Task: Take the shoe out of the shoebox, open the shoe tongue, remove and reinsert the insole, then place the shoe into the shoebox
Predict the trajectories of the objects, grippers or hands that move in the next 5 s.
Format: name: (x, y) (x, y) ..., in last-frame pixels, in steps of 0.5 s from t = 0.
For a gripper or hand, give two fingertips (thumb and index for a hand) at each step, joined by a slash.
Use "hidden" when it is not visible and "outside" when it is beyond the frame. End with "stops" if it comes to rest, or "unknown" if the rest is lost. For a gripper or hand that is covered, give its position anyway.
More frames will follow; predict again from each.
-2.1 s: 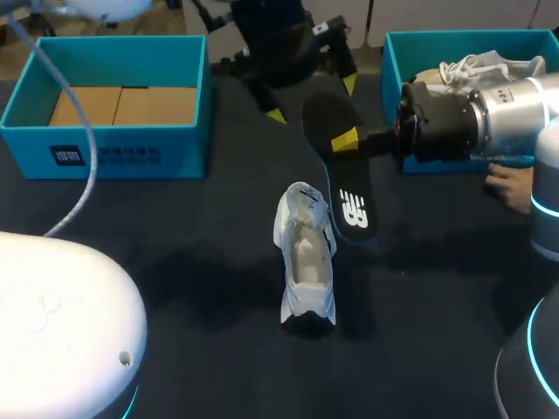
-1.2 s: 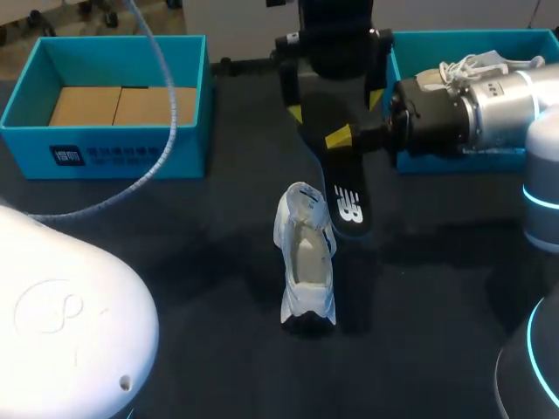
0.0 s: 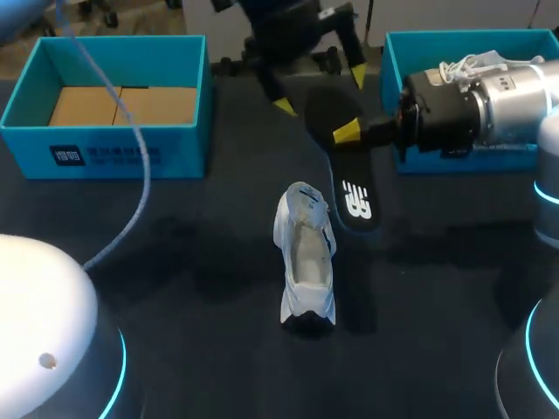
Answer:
black insole with white logo: (342, 156) (342, 152) (348, 152) (353, 152) (351, 154) (339, 158) (328, 160) (324, 161) (325, 166) (323, 173) (318, 176)
robot's left gripper: (354, 85)/(297, 110) (337, 75)/(289, 112) (320, 75)/(284, 117) (306, 78)/(280, 121) (306, 84)/(288, 133) (308, 99)/(301, 146) (324, 117)/(323, 138) (330, 122)/(330, 136) (332, 131)/(331, 134) (333, 139)/(333, 143) (324, 148)/(323, 151)
robot's right gripper: (335, 140)/(335, 142) (335, 135)/(335, 137) (336, 132)/(336, 133) (345, 137)/(345, 139) (348, 133)/(348, 134) (335, 139)/(334, 140) (319, 140)/(319, 142) (316, 141)/(316, 143) (317, 143)/(317, 148) (333, 148)/(339, 176) (355, 163)/(372, 173)

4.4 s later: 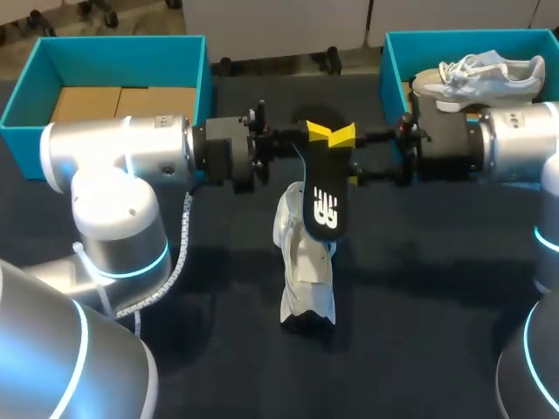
black insole with white logo: (324, 172) (319, 175) (314, 179) (306, 179) (287, 167) (285, 176) (289, 193) (294, 216) (299, 238) (299, 251) (298, 256)
robot's left gripper: (331, 136)/(331, 139) (326, 146)/(325, 150) (322, 149)/(322, 153) (323, 152)/(323, 156) (312, 150)/(312, 154) (310, 159)/(310, 163) (313, 184)/(313, 188) (316, 206)/(316, 209) (318, 225)/(318, 228) (317, 238)/(317, 242) (311, 246)/(311, 249)
robot's right gripper: (328, 145)/(331, 170) (353, 159)/(368, 174) (364, 161)/(380, 168) (369, 168)/(382, 163) (382, 184)/(390, 164) (386, 204)/(394, 172) (390, 236)/(395, 189) (389, 233)/(392, 185) (390, 251)/(388, 202) (369, 266)/(365, 218) (358, 268)/(354, 221)

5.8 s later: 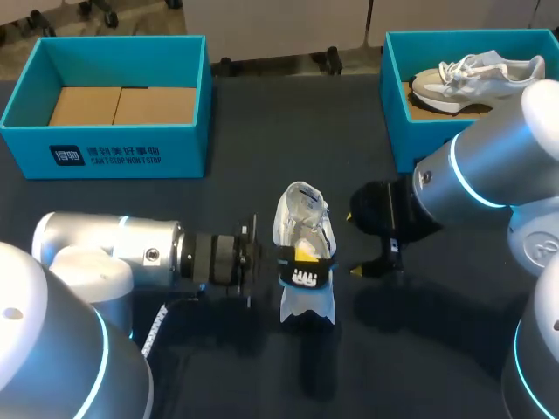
black insole with white logo: (306, 271) (308, 270) (310, 269) (313, 267) (312, 266) (312, 266) (312, 268) (313, 267) (313, 265) stops
human hand on the right: outside outside outside (371, 56)/(369, 65) (357, 89)/(366, 90) (342, 122)/(362, 115) (339, 130)/(362, 120) stops
robot's left gripper: (317, 263)/(317, 266) (315, 267)/(315, 271) (316, 263)/(316, 266) (319, 260)/(319, 264) (322, 256)/(321, 262) (321, 248)/(320, 263) (309, 258)/(308, 266) (307, 260)/(307, 263) (312, 256)/(311, 264) (315, 253)/(313, 269) (313, 261)/(313, 264)

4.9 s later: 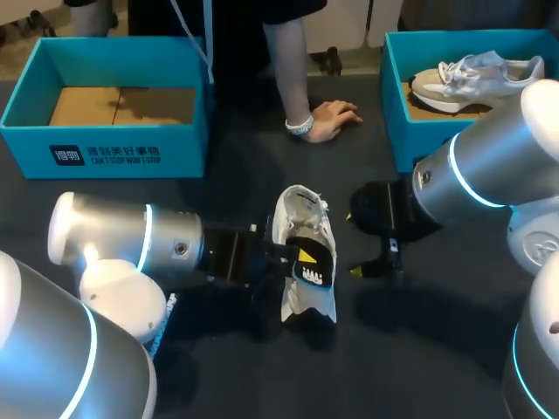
black insole with white logo: (311, 262) (314, 258) (314, 254) (314, 253) (314, 253) (314, 253) (314, 252) (314, 251) stops
robot's left gripper: (313, 263)/(312, 266) (312, 259)/(312, 262) (319, 248)/(317, 263) (316, 256)/(313, 270) (313, 263)/(312, 265) (313, 255)/(312, 262) (313, 257)/(311, 267) (310, 262)/(310, 265) (315, 253)/(313, 263) (316, 263)/(315, 269) (313, 261)/(312, 264)

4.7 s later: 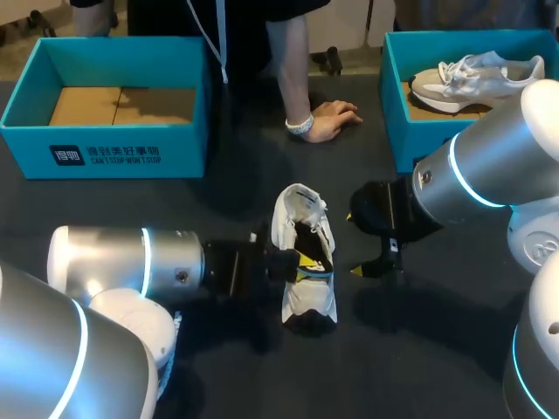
human hand on the right: (341, 131)/(362, 120) (341, 131)/(362, 120) (341, 131)/(362, 120) (341, 131)/(362, 120) (341, 131)/(362, 120) (333, 121)/(353, 113) (295, 70)/(305, 77) (260, 36)/(262, 53) (256, 16)/(258, 29) outside outside
robot's left gripper: (314, 265)/(313, 268) (314, 262)/(313, 264) (312, 248)/(307, 267) (301, 239)/(294, 260) (295, 231)/(284, 254) (293, 208)/(268, 242) (295, 190)/(259, 230) (296, 189)/(259, 226) (301, 193)/(257, 224) (295, 205)/(273, 215) (284, 214)/(283, 214)
robot's right gripper: (357, 270)/(353, 224) (357, 270)/(353, 224) (357, 270)/(353, 224) (357, 270)/(353, 224) (357, 270)/(353, 224) (358, 270)/(356, 224) (386, 259)/(384, 212) (418, 233)/(412, 186) (451, 211)/(444, 164) (456, 211)/(448, 163) (456, 211)/(449, 164)

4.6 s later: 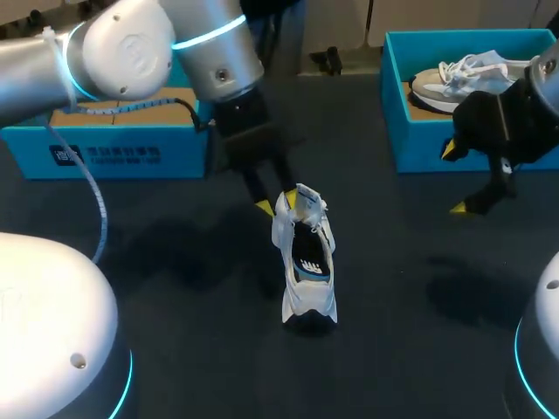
human hand on the right: outside outside outside outside outside outside (454, 10)/(442, 5) (530, 74)/(546, 66) (528, 76)/(545, 68) (526, 79)/(543, 70) (525, 80)/(542, 68)
human hand on the left: outside outside (169, 22)/(163, 31) (131, 23)/(127, 34) outside (66, 34)/(54, 38) (138, 24)/(129, 31) (203, 30)/(194, 36) stops
robot's left gripper: (291, 208)/(275, 214) (287, 218)/(286, 218) (307, 239)/(306, 239) (309, 263)/(309, 263) (314, 269)/(313, 269) (300, 281)/(299, 281) (311, 293)/(310, 293) (309, 276)/(308, 277) (309, 291)/(308, 291) (309, 287)/(308, 287) (308, 268)/(308, 268)

